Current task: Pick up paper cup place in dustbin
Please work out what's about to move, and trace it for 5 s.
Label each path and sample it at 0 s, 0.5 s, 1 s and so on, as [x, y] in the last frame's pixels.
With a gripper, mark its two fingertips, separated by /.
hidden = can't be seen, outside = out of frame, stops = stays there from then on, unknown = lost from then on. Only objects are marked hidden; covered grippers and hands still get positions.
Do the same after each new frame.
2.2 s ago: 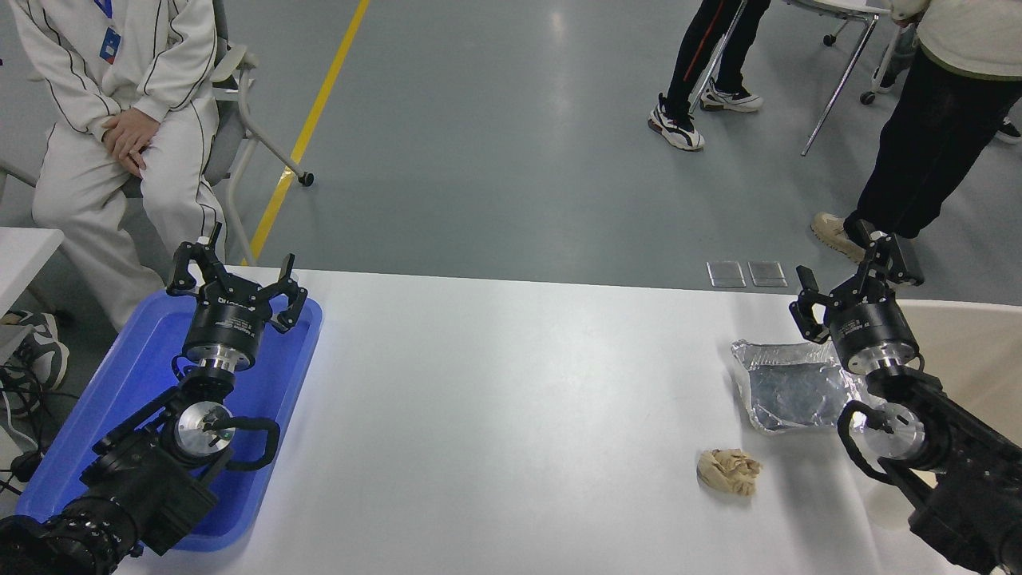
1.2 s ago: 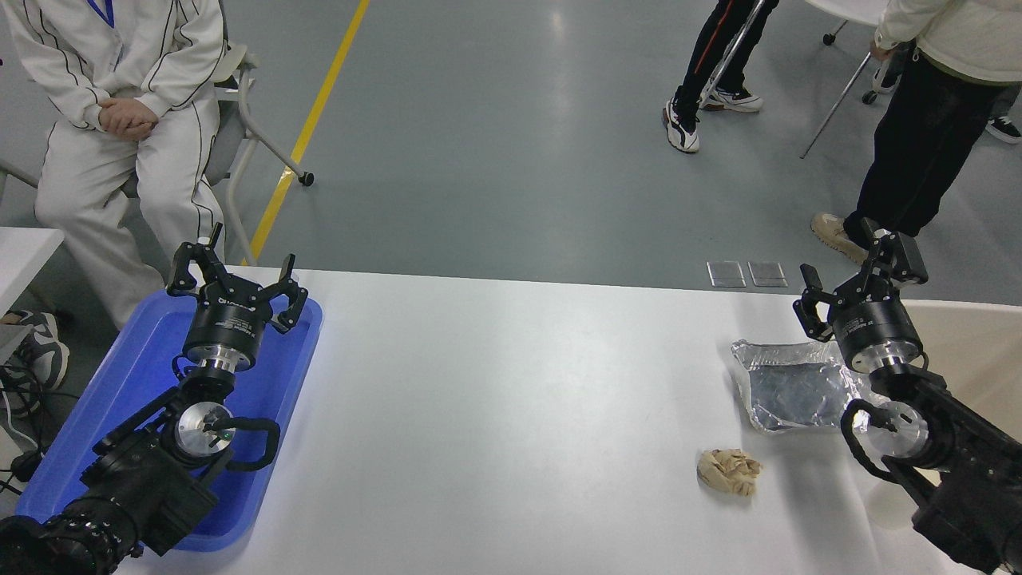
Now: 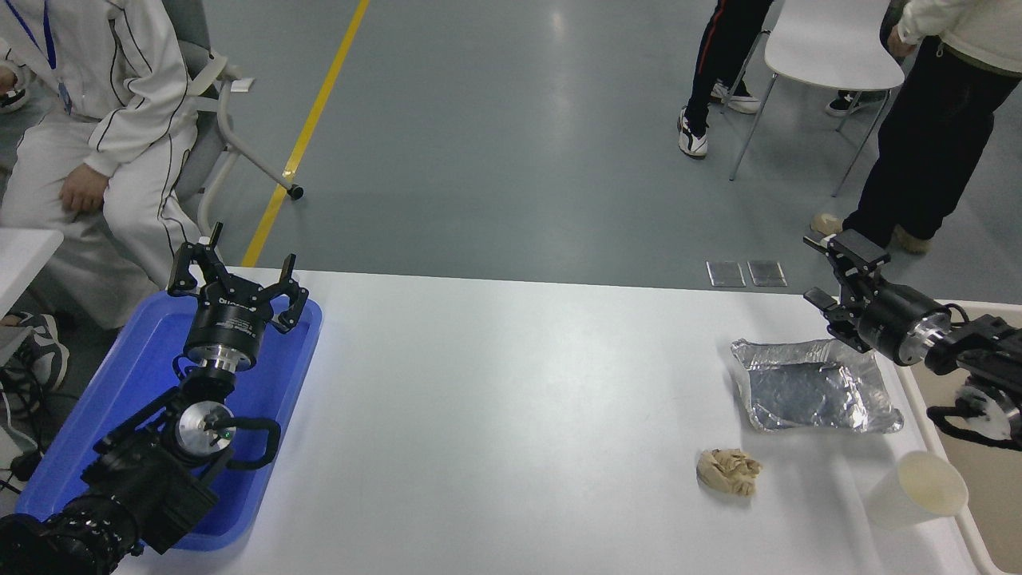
robot's right gripper: [802, 243]/[802, 295] [790, 285]/[829, 321] [802, 318]/[863, 337] [818, 347]/[896, 352] [837, 331]/[921, 324] [862, 326]/[951, 321] [921, 337]/[1015, 345] [947, 375]/outside [951, 416]/outside [934, 459]/[1013, 474] [929, 498]/[982, 508]

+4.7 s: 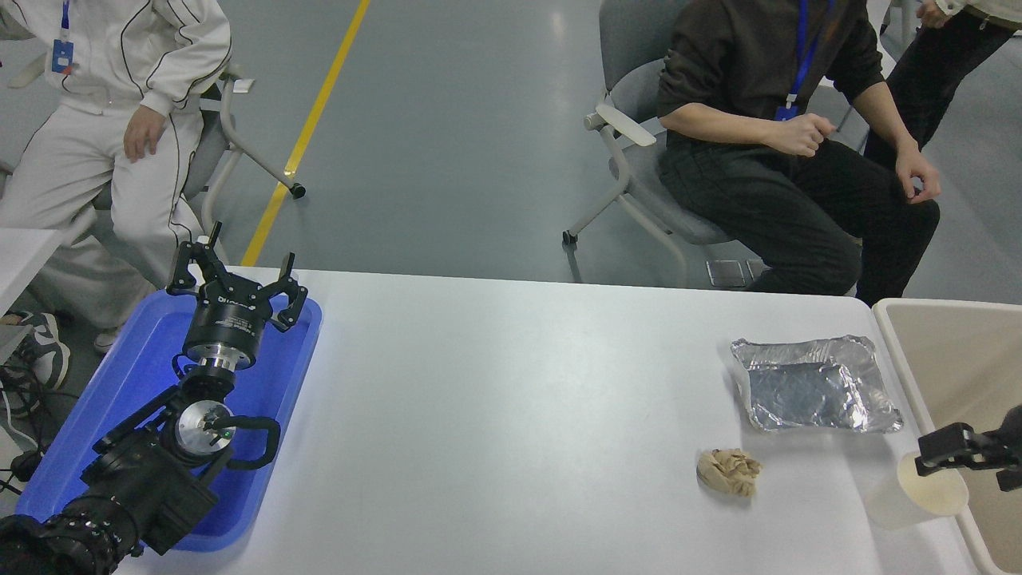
white paper cup: [915, 490] [915, 490] [907, 488] [888, 476] [883, 444] [900, 375] [910, 337] [938, 320] [988, 351] [998, 367] [1012, 387]
robot's right gripper: [927, 475]/[1004, 489] [930, 509]/[950, 513] [937, 511]/[937, 511] [923, 493]/[923, 493] [915, 459]/[915, 459] [939, 390]/[939, 390] [951, 336]/[951, 336] [978, 333]/[978, 333] outside outside outside

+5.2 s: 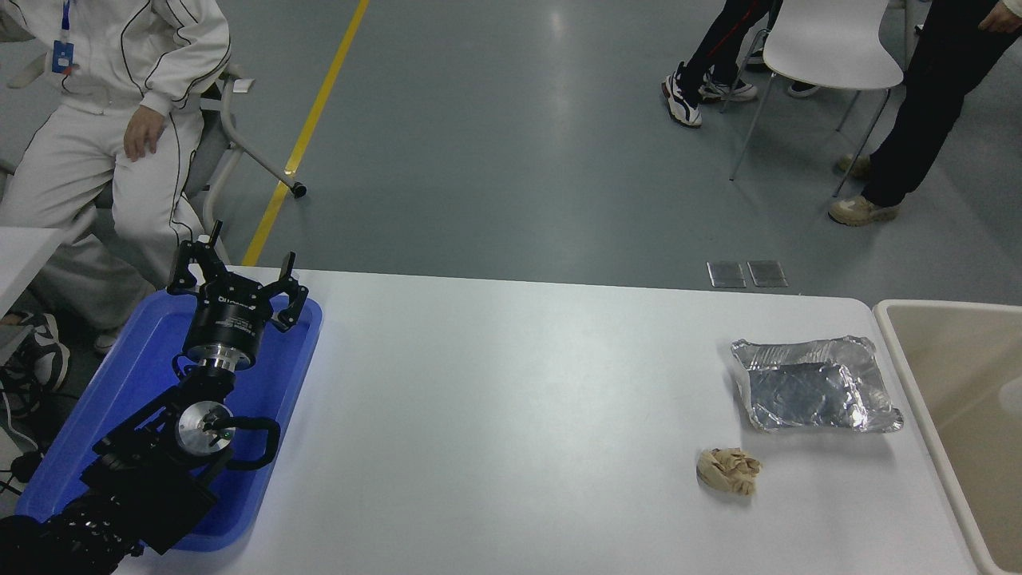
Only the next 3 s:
robot's right gripper: outside outside outside outside outside [949, 360]/[1016, 401] [848, 333]/[924, 355]

